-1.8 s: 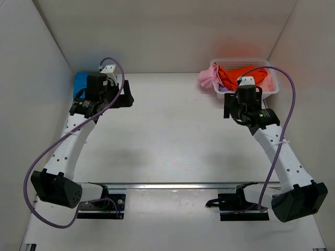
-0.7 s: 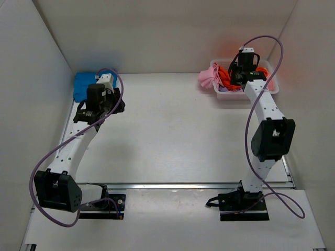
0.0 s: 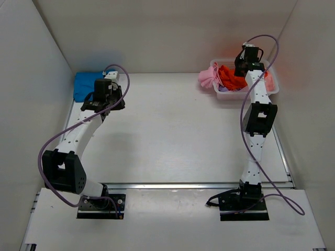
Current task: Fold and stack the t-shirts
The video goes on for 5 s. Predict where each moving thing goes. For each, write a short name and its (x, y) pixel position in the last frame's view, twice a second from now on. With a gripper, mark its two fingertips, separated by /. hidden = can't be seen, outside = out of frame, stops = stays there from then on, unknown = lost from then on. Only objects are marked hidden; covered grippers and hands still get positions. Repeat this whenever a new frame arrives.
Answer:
orange t-shirt: (241, 77) (241, 77) (241, 77) (231, 73) (196, 71) (195, 117) (195, 133) stops
robot's left gripper: (122, 103)/(124, 103) (126, 102)/(126, 102) (125, 103)/(126, 103) (129, 104)/(130, 104) (121, 105)/(124, 105) (123, 110)/(129, 109) (137, 126)/(142, 125) (135, 127)/(141, 126) (132, 127)/(138, 126) (164, 132)/(168, 131) (171, 138)/(175, 137)
robot's right gripper: (236, 74)/(237, 74) (231, 62)/(238, 62) (223, 81)/(229, 81) (236, 64)/(238, 64) (216, 49)/(220, 49) (181, 94)/(199, 91) (196, 125)/(206, 123) (178, 124)/(189, 121) (177, 119)/(181, 118) (183, 120)/(184, 119) (183, 120)/(185, 120)

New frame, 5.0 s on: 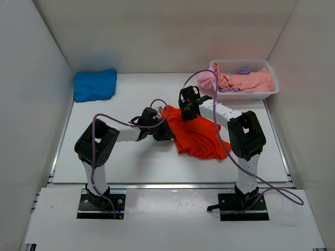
orange t-shirt: (195, 133) (194, 133) (193, 133) (175, 88) (169, 107) (160, 113) (157, 104) (158, 99) (154, 114) stops
robot's left gripper: (171, 138)/(175, 137) (174, 134)/(178, 132) (169, 128)/(169, 128) (115, 64)/(115, 64) (94, 58)/(94, 58) (103, 60)/(103, 60) (103, 53)/(103, 53) (114, 120)/(114, 120) (118, 136)/(118, 136) stops
robot's right gripper: (183, 120)/(185, 120) (185, 122)/(187, 121) (187, 118)/(188, 117) (236, 75)/(238, 75) (250, 80)/(251, 80) (226, 83)/(227, 83) (207, 61)/(209, 61) (201, 125)/(210, 125) (205, 125)/(211, 126) (203, 115)/(209, 119) (199, 115)/(204, 121)

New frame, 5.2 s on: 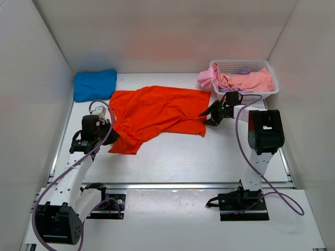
orange t-shirt: (154, 114) (154, 114) (155, 114) (155, 115) (155, 115) (156, 114) (159, 101) (152, 98) (147, 118) (149, 94) (154, 92)
robot's left gripper: (118, 135)/(118, 135) (118, 135)/(118, 135) (118, 135)/(118, 135) (118, 135)/(118, 135) (118, 135)/(118, 135) (118, 134)/(118, 134) (110, 88)/(110, 88) (84, 45)/(84, 45) (104, 62)/(104, 62) (92, 48)/(92, 48) (114, 100)/(114, 100)
robot's right gripper: (200, 116)/(204, 122) (202, 117)/(203, 121) (203, 119)/(204, 120) (203, 132)/(205, 135) (201, 124)/(205, 131) (204, 124)/(204, 125) (215, 92)/(216, 93) (251, 65)/(253, 65) (211, 73)/(212, 74) (207, 53)/(208, 54) (213, 103)/(214, 103)

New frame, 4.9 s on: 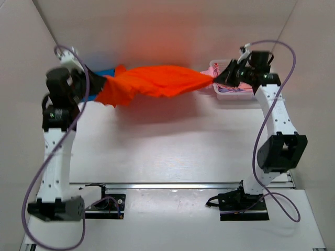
orange t-shirt: (151, 83) (163, 124) (164, 113) (143, 89) (145, 85) (142, 75) (148, 85) (161, 119) (163, 129) (164, 126) (162, 123)
robot's left gripper: (106, 77)/(106, 77) (119, 128)/(119, 128) (114, 76)/(114, 76) (85, 27)/(85, 27) (82, 32)/(82, 32) (98, 31)/(98, 31) (94, 49)/(94, 49) (123, 137)/(123, 137) (123, 154)/(123, 154) (118, 145)/(118, 145) (112, 137)/(112, 137)
robot's right gripper: (213, 80)/(215, 81) (220, 123)/(222, 124) (217, 73)/(219, 73) (217, 48)/(219, 48) (233, 43)/(236, 43) (208, 47)/(210, 46) (217, 62)/(219, 61) (221, 130)/(223, 130) (227, 152)/(229, 153) (221, 140)/(223, 141) (218, 132)/(220, 132)

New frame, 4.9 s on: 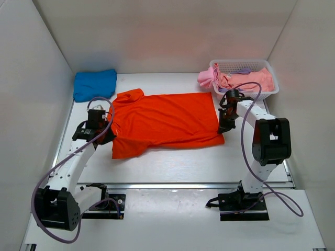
orange t-shirt: (162, 123) (161, 121) (161, 120) (161, 120) (161, 120) (161, 120) (162, 120) (168, 125) (170, 127) stops
robot's left gripper: (113, 137)/(113, 137) (110, 134)/(110, 134) (114, 126)/(115, 126) (108, 127)/(115, 125) (115, 153)/(120, 151) (115, 152)/(120, 149) (116, 149)/(116, 149) (112, 145)/(112, 145) (109, 140)/(114, 138) (116, 136)/(120, 134) (121, 131)/(125, 129)
robot's right gripper: (219, 132)/(220, 133) (217, 127)/(219, 127) (216, 119)/(218, 119) (220, 128)/(228, 129) (219, 128)/(227, 130) (217, 130)/(227, 133) (220, 134)/(221, 135) (228, 150)/(230, 151) (229, 148)/(236, 150) (227, 142)/(234, 144) (224, 138)/(231, 140)

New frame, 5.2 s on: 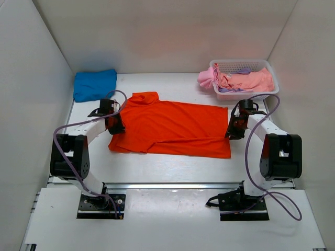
robot's left gripper: (124, 131)/(124, 131) (125, 127)/(125, 127) (122, 125)/(125, 124) (124, 131)/(128, 130) (127, 131)/(127, 131) (128, 132)/(128, 132) (128, 131)/(128, 131) (124, 124)/(124, 124) (121, 128)/(121, 128) (122, 129)/(122, 129) (124, 122)/(124, 122)
robot's right gripper: (226, 137)/(230, 138) (226, 138)/(227, 138) (229, 135)/(230, 136) (227, 139)/(229, 140) (224, 140)/(231, 144) (224, 135)/(231, 139) (226, 137)/(227, 138) (231, 140)/(233, 141) (233, 157)/(235, 158) (230, 157)/(232, 158) (228, 145)/(230, 146)

